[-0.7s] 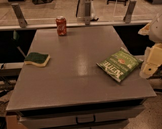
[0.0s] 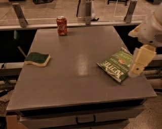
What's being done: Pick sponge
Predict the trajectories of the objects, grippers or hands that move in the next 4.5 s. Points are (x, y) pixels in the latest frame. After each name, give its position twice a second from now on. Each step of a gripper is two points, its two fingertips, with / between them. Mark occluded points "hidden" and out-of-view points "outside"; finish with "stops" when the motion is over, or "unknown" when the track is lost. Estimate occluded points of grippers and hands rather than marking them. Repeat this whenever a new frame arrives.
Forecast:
green and yellow sponge: (37, 59) (37, 59) (37, 59) (37, 59) (37, 59) (37, 59) (37, 59) (37, 59) (37, 57) (40, 51)
robot gripper: (132, 75)/(129, 35) (101, 72)/(99, 37) (84, 71)/(83, 39) (73, 72)/(74, 40) (59, 74)/(60, 43) (49, 72)/(53, 44) (42, 71)/(48, 44) (39, 67)/(43, 50) (40, 63)/(43, 50) (44, 57)/(46, 45)

